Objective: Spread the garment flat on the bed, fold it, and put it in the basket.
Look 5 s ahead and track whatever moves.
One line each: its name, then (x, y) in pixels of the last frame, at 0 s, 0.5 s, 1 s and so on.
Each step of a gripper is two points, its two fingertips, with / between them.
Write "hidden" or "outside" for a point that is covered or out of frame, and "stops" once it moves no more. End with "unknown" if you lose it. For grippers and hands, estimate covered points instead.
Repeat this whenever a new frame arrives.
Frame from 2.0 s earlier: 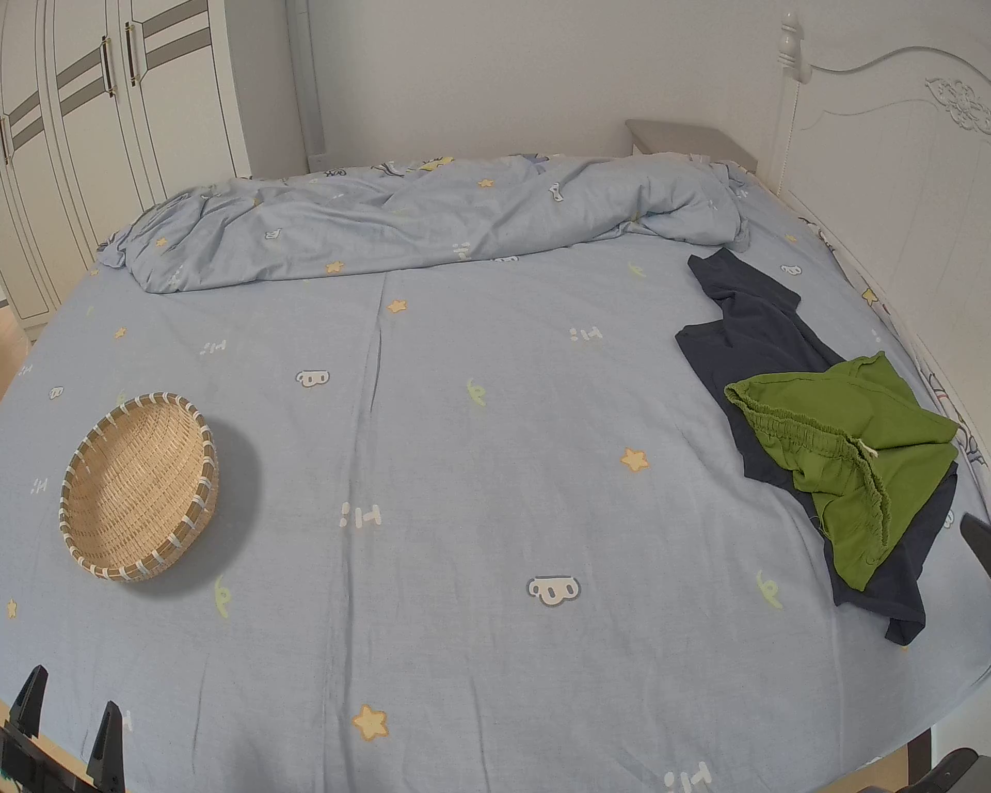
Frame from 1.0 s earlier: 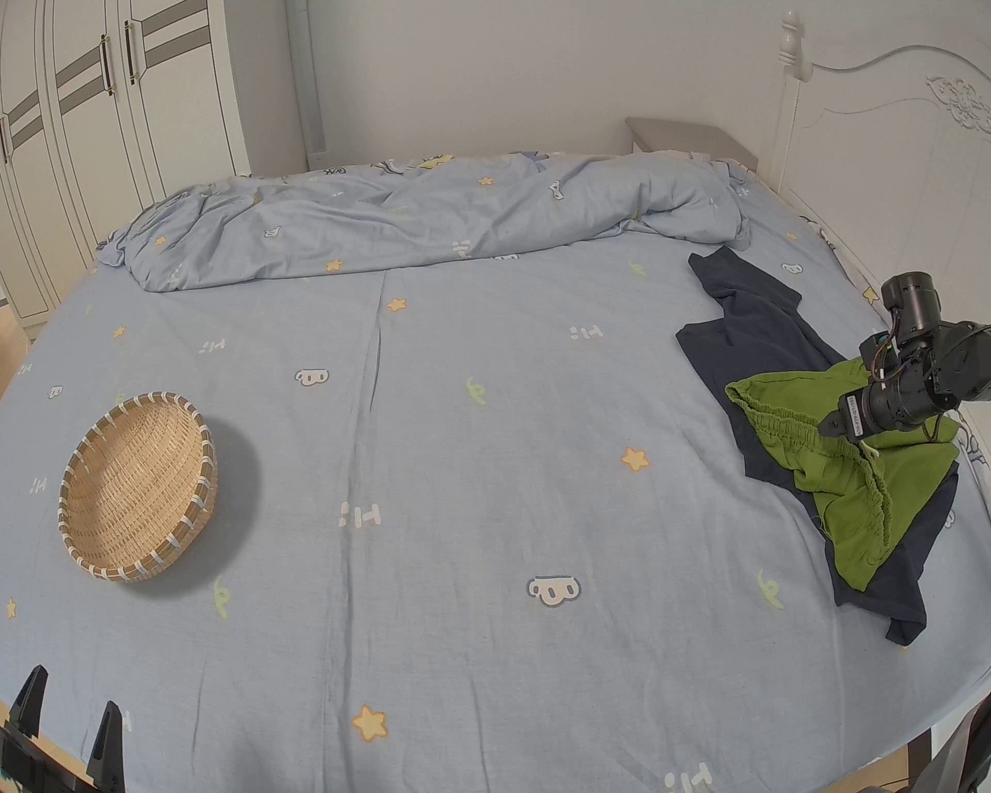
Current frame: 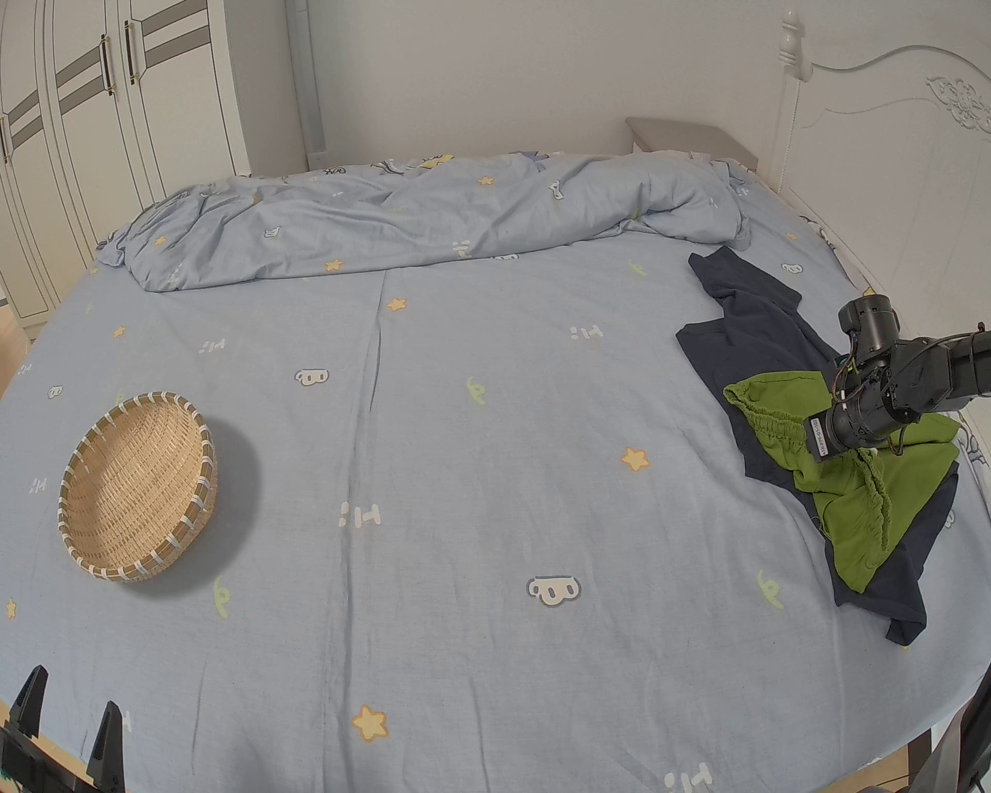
green drawstring shorts: (845, 452) (787, 480) (728, 509) (677, 535) (654, 552) (631, 569) (613, 582) stops
robot's left gripper: (45, 665)/(115, 702) (45, 665)/(115, 703) (45, 665)/(115, 702) (45, 665)/(115, 702) (45, 665)/(115, 702) (45, 665)/(115, 703) (45, 664)/(117, 704) (44, 663)/(116, 703) outside/(6, 607) (222, 622)/(262, 656) (393, 724)/(457, 751)
robot's right gripper: (811, 443)/(828, 436) (809, 440)/(815, 438) (725, 385)/(733, 384) (512, 443)/(525, 440) (428, 503)/(538, 476) (514, 422)/(622, 415) (658, 467)/(738, 469) (720, 495)/(787, 492) (717, 491)/(783, 489) (721, 499)/(786, 496) (739, 494)/(801, 493)

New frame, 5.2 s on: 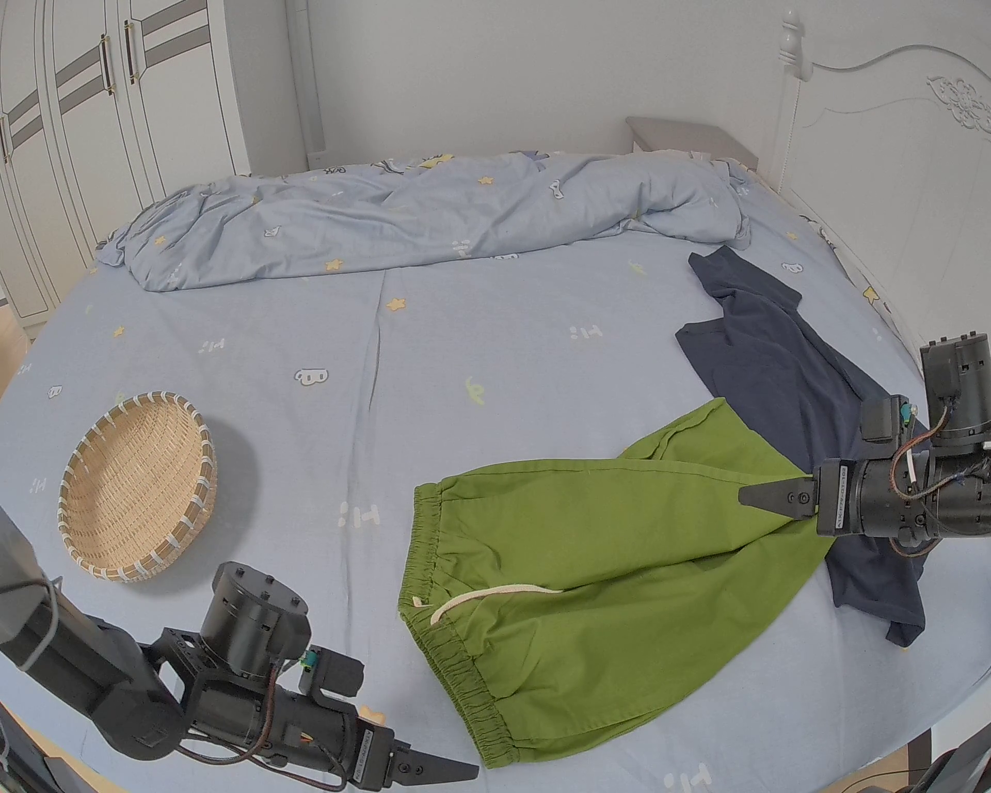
green drawstring shorts: (613, 582) (613, 583) (613, 584) (584, 588) (555, 592) (526, 596) (526, 596) (526, 596) (526, 596) (523, 603) (509, 633)
robot's left gripper: (408, 742)/(473, 769) (442, 716)/(511, 734) (478, 719)/(495, 723) (459, 720)/(465, 722) (345, 675)/(351, 676) (271, 652)/(276, 652) (275, 643)/(280, 644) (276, 642)/(282, 642) (276, 641)/(281, 641) (273, 642)/(278, 642) (246, 699)/(252, 700)
robot's right gripper: (742, 495)/(805, 495) (750, 493)/(811, 494) (754, 491)/(814, 492) (753, 495)/(814, 496) (769, 506)/(814, 521) (790, 552)/(825, 569) (759, 624)/(791, 630) (737, 644)/(770, 643) (734, 644)/(761, 641) (752, 647)/(755, 646) (754, 697)/(758, 695)

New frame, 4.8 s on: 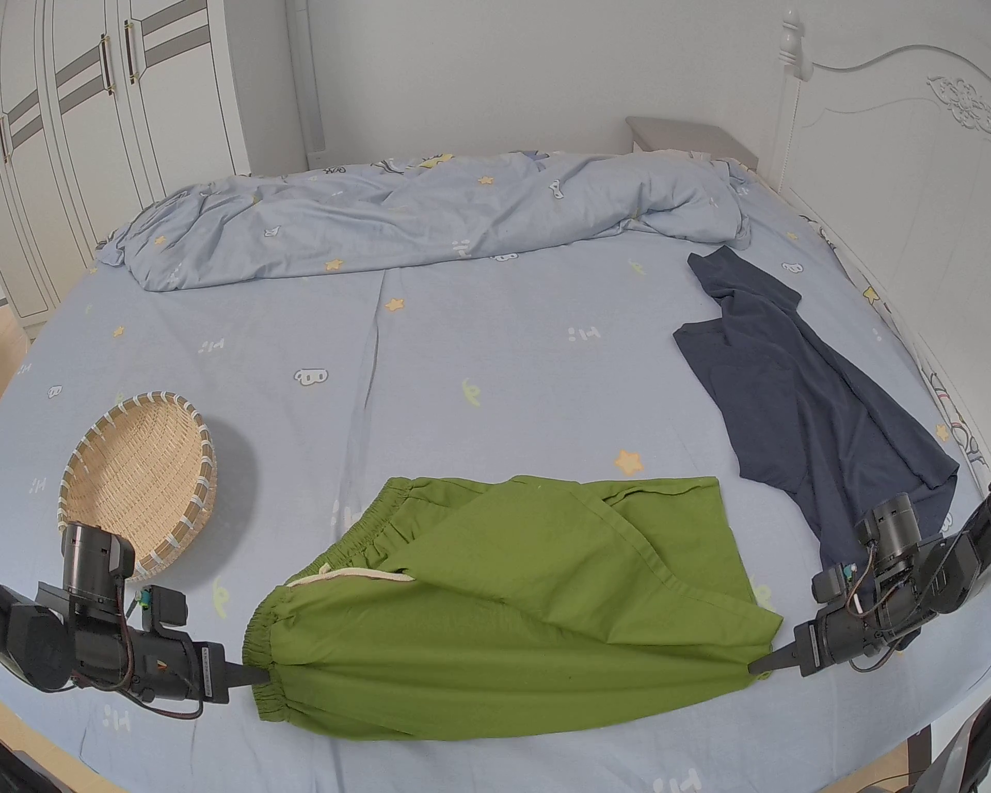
green drawstring shorts: (517, 613) (497, 661) (502, 665) (503, 666) (503, 666) (503, 666) (503, 666) (503, 666) (503, 666) (502, 660) (499, 655)
robot's left gripper: (259, 672)/(265, 672) (241, 724)/(247, 725) (245, 741)/(264, 745) (213, 712)/(266, 718) (181, 550)/(233, 522) (285, 486)/(348, 461) (333, 510)/(395, 492) (342, 523)/(404, 505) (367, 527)/(382, 523) (358, 510)/(364, 508) (350, 500)/(356, 498)
robot's right gripper: (754, 667)/(757, 666) (761, 727)/(765, 725) (755, 730)/(769, 722) (751, 707)/(794, 682) (772, 602)/(813, 579) (766, 553)/(808, 536) (760, 561)/(803, 544) (756, 568)/(799, 550) (756, 568)/(799, 550) (764, 587)/(806, 572) (752, 669)/(795, 643)

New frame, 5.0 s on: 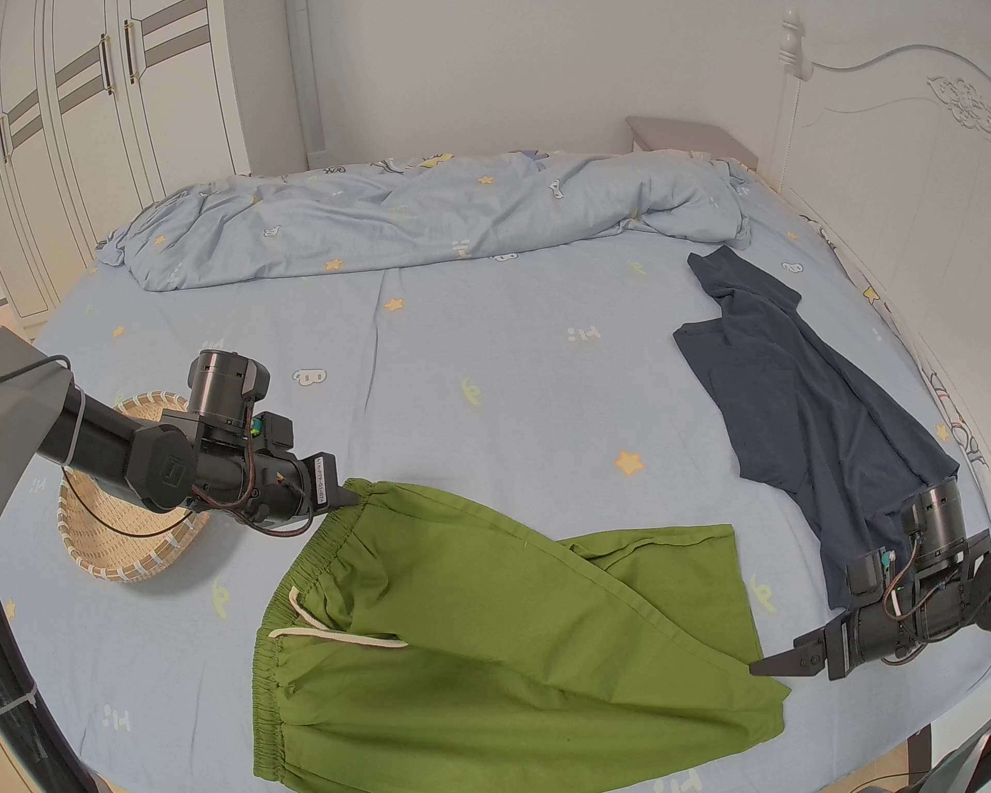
green drawstring shorts: (499, 655) (499, 655) (499, 655) (495, 654) (506, 626) (510, 593) (512, 578) (511, 573) (510, 569) (513, 576) (516, 579)
robot's left gripper: (350, 500)/(356, 498) (351, 501)/(357, 499) (352, 501)/(357, 500) (328, 508)/(333, 506) (268, 482)/(273, 480) (256, 443)/(261, 441) (261, 431)/(266, 429) (258, 431)/(263, 429) (256, 429)/(261, 427) (250, 432)/(270, 422) (246, 436)/(301, 413)
robot's right gripper: (752, 669)/(795, 643) (737, 715)/(780, 680) (752, 707)/(759, 702) (757, 647)/(761, 644) (746, 485)/(750, 483) (732, 410)/(737, 409) (695, 381)/(700, 380) (676, 369)/(681, 368) (665, 353)/(670, 352) (658, 357)/(670, 355) (631, 361)/(688, 352)

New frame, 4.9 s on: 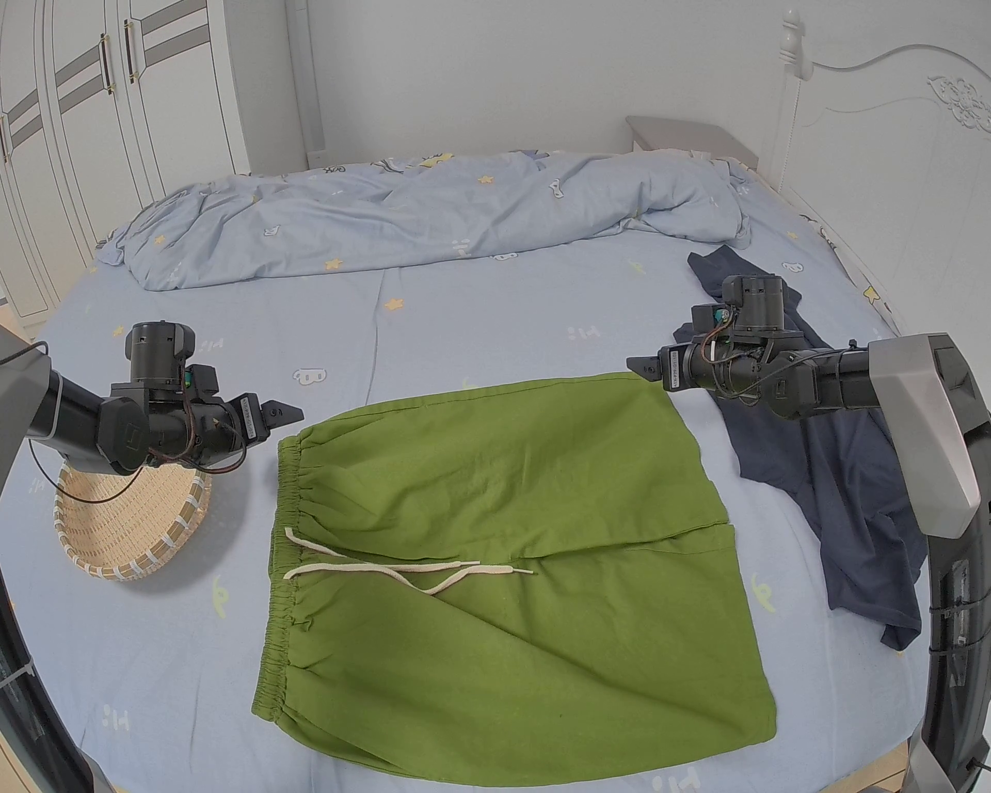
robot's left gripper: (244, 438)/(299, 415) (243, 466)/(298, 436) (252, 623)/(295, 595) (269, 710)/(309, 692) (269, 722)/(310, 705) (266, 724)/(311, 710) (268, 700)/(312, 685) (284, 704)/(288, 703) (254, 703)/(257, 701) (245, 695)/(249, 693) (246, 693)/(250, 691)
robot's right gripper: (630, 362)/(686, 352) (663, 387)/(722, 388) (707, 503)/(761, 513) (738, 548)/(788, 556) (740, 555)/(790, 561) (739, 558)/(790, 563) (738, 561)/(788, 566) (735, 566)/(786, 571) (730, 641)/(782, 634) (721, 738)/(762, 723) (707, 761)/(746, 746)

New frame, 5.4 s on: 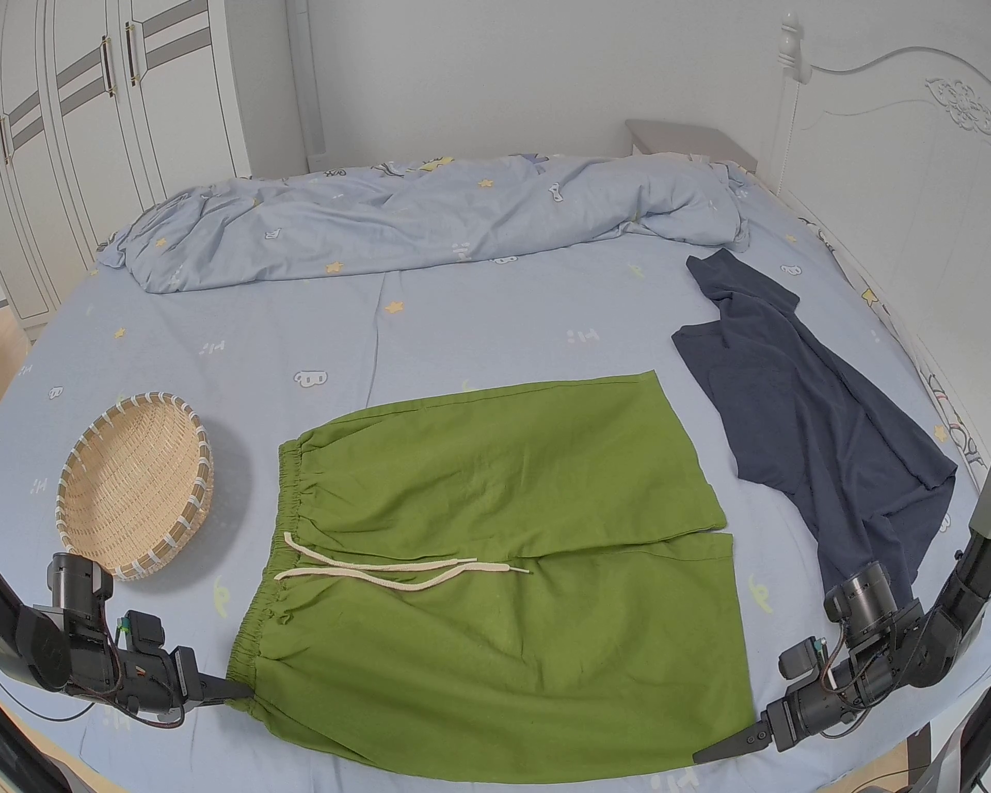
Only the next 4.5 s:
green drawstring shorts: (503, 584) (504, 585) (505, 586) (506, 590) (508, 571) (516, 529) (523, 479) (516, 470) stops
robot's left gripper: (246, 691)/(249, 689) (246, 691)/(250, 689) (245, 691)/(249, 689) (245, 696)/(249, 694) (242, 684)/(245, 681) (216, 578)/(220, 573) (220, 489)/(224, 483) (239, 445)/(244, 441) (251, 447)/(255, 443) (257, 444)/(262, 440)
robot's right gripper: (695, 754)/(731, 737) (698, 747)/(731, 732) (728, 748)/(730, 747) (736, 759)/(739, 758) (750, 733)/(753, 732) (805, 504)/(808, 504) (764, 397)/(768, 398) (720, 339)/(724, 340) (716, 332)/(720, 333) (702, 357)/(706, 358)

